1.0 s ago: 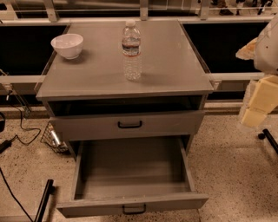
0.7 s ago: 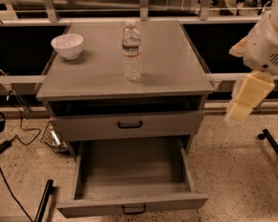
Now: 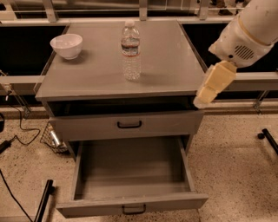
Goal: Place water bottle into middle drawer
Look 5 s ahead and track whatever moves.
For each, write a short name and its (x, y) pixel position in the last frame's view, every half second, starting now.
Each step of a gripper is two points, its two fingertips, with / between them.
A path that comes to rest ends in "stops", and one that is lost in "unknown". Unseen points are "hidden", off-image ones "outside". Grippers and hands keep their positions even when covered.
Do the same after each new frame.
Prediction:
clear plastic water bottle: (132, 52) (132, 52) (132, 52) (132, 52) (132, 52) (132, 52) (131, 51) (130, 50) (127, 50) (98, 100) (109, 135)
robot gripper with yellow fingers: (199, 106)/(199, 97) (177, 93)/(179, 85) (167, 87)/(169, 79) (157, 81)/(160, 73) (140, 67)/(142, 61) (130, 59)/(133, 53) (121, 57)/(124, 51) (114, 58)/(118, 52) (113, 63)/(118, 55) (121, 62)/(122, 58) (120, 69)/(121, 64)

